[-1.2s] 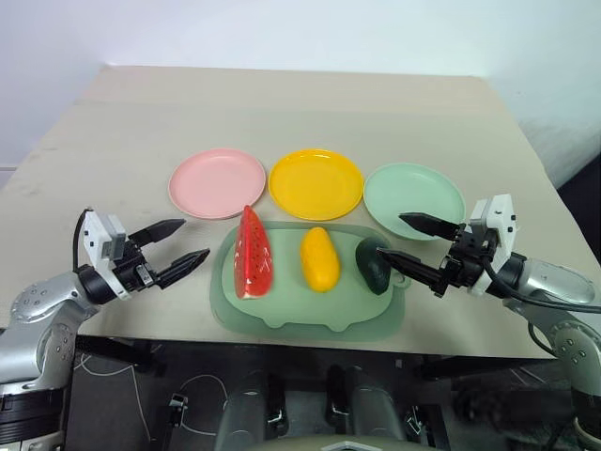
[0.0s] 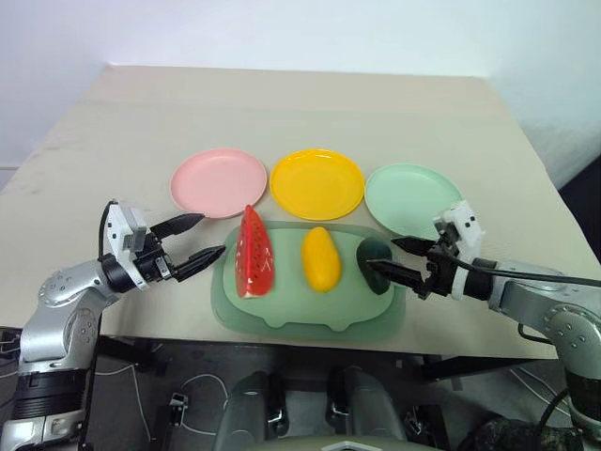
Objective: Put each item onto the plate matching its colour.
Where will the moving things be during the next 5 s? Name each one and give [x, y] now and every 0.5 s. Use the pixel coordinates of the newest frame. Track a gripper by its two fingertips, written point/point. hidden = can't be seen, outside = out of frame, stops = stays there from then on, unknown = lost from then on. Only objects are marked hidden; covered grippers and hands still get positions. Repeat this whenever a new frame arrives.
dark green avocado: [374, 265] [368, 264] [371, 253] [394, 218] [409, 198] [402, 206] [396, 208] [404, 207] [404, 207] [390, 208] [382, 206]
yellow mango: [320, 258] [320, 258] [320, 258] [320, 258] [320, 258] [320, 258] [320, 258] [318, 259] [317, 227] [312, 180] [305, 180]
red watermelon slice: [253, 255] [253, 255] [253, 255] [253, 255] [253, 255] [253, 255] [253, 255] [253, 255] [250, 255] [244, 257] [239, 258]
left gripper: [205, 215]/[225, 247] [208, 213]/[230, 244] [207, 213]/[229, 244] [200, 215]/[224, 245] [195, 217]/[221, 246] [194, 214]/[222, 244] [198, 211]/[226, 241] [200, 214]/[227, 244] [198, 218]/[225, 247] [191, 223]/[218, 252] [187, 224]/[215, 253]
right gripper: [391, 241]/[365, 262] [379, 247]/[353, 269] [382, 240]/[357, 257] [405, 208]/[381, 221] [424, 178]/[399, 193] [402, 185]/[375, 204] [349, 223]/[325, 238] [333, 237]/[309, 254] [324, 216]/[300, 230] [320, 173]/[296, 180] [314, 158]/[289, 169]

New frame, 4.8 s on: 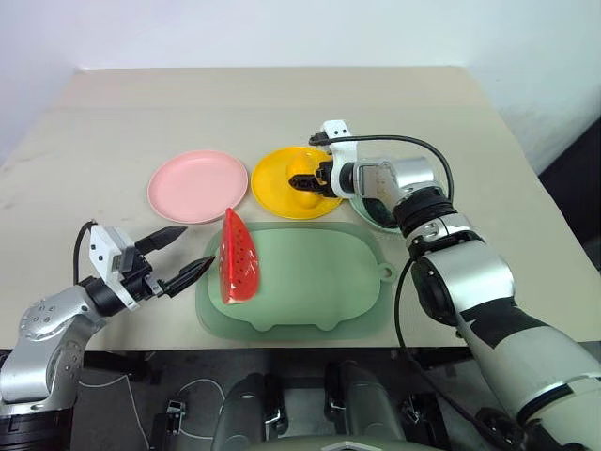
dark green avocado: [381, 207] [383, 205] [385, 206] [387, 206] [393, 208] stops
yellow mango: [304, 181] [306, 179] [312, 179] [313, 179] [321, 179] stops
red watermelon slice: [239, 258] [239, 258] [244, 256] [245, 256] [253, 254] [253, 254] [253, 257] [252, 260] [250, 258] [233, 215] [217, 171]
left gripper: [187, 227]/[215, 256] [188, 218]/[216, 248] [192, 212]/[220, 241] [194, 220]/[224, 250] [203, 202]/[236, 226] [216, 219]/[253, 233] [225, 231]/[259, 248] [233, 244]/[264, 262] [239, 249]/[264, 268] [221, 213]/[247, 223] [206, 176]/[232, 179]
right gripper: [313, 173]/[288, 181] [316, 136]/[289, 151] [338, 167]/[313, 199] [348, 195]/[325, 231] [338, 204]/[318, 244] [341, 201]/[320, 240] [343, 200]/[322, 237] [347, 199]/[325, 235] [351, 199]/[328, 233] [352, 197]/[328, 231] [353, 195]/[329, 227]

